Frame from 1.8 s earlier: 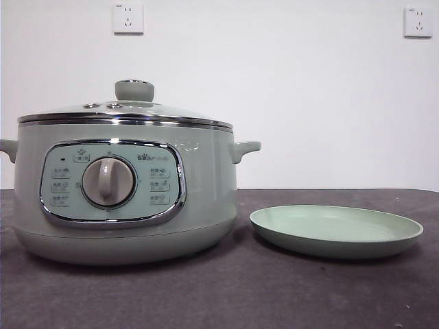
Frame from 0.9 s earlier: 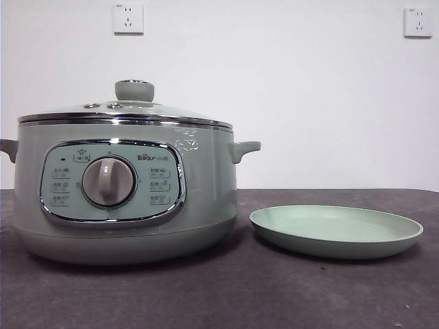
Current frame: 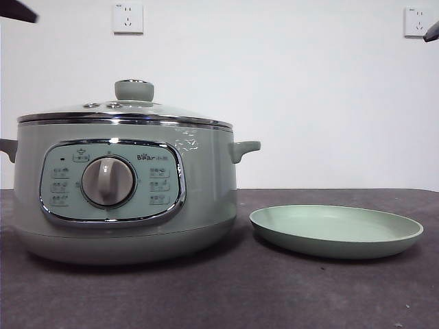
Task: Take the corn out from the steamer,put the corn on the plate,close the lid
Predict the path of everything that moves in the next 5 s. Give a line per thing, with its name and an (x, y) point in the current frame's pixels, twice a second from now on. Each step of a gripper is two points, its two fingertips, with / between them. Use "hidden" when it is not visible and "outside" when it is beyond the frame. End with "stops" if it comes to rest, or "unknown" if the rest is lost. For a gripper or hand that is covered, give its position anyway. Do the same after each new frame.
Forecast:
glass steamer lid with knob: (126, 110) (126, 110) (126, 110) (126, 110) (130, 70) (133, 29) hidden hidden hidden hidden hidden
left gripper: (37, 19)/(69, 0) (99, 42)/(134, 24) (121, 89)/(165, 82) (125, 101)/(162, 101) (126, 56)/(162, 56) (126, 10)/(164, 10) outside outside outside outside outside
right gripper: (424, 40)/(396, 0) (424, 40)/(397, 0) (425, 40)/(397, 0) (425, 40)/(397, 0) (379, 41)/(349, 0) (309, 50)/(275, 9) (188, 99)/(138, 69) (163, 158)/(125, 147) (158, 164)/(132, 165) outside (370, 125)/(339, 134)

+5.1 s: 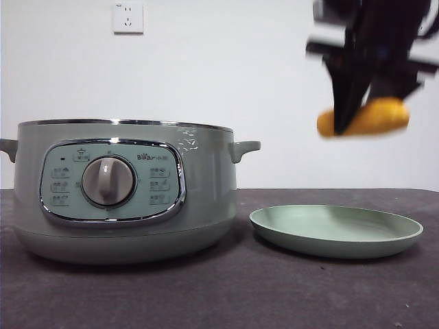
glass steamer lid with knob: hidden hidden hidden (102, 3) (106, 57) (126, 85) (129, 98) (124, 104) (127, 110) stops
yellow corn cob: (364, 119) (353, 221) stops
left gripper: outside outside outside outside (103, 49)/(143, 50) (119, 69)/(158, 67) (125, 86)/(164, 84) (121, 93)/(161, 94) (125, 101)/(163, 102) (127, 94)/(176, 92) outside
right gripper: (370, 125)/(339, 134) (361, 223)/(331, 232) (366, 225)/(317, 231) (371, 161)/(317, 159) (391, 63)/(335, 50) (407, 23)/(352, 7) (412, 18)/(357, 0) (413, 19)/(357, 0) (412, 19)/(357, 0) (412, 19)/(357, 0) (413, 19)/(362, 2)

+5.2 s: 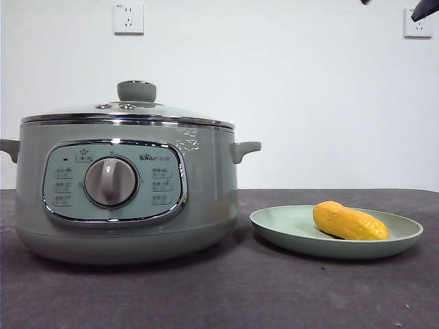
right gripper: (413, 20)/(365, 3) (415, 8)/(372, 0) (433, 43)/(428, 11) (437, 51)/(438, 14) (437, 51)/(438, 14) (437, 51)/(438, 14) (437, 51)/(438, 14) outside outside outside outside

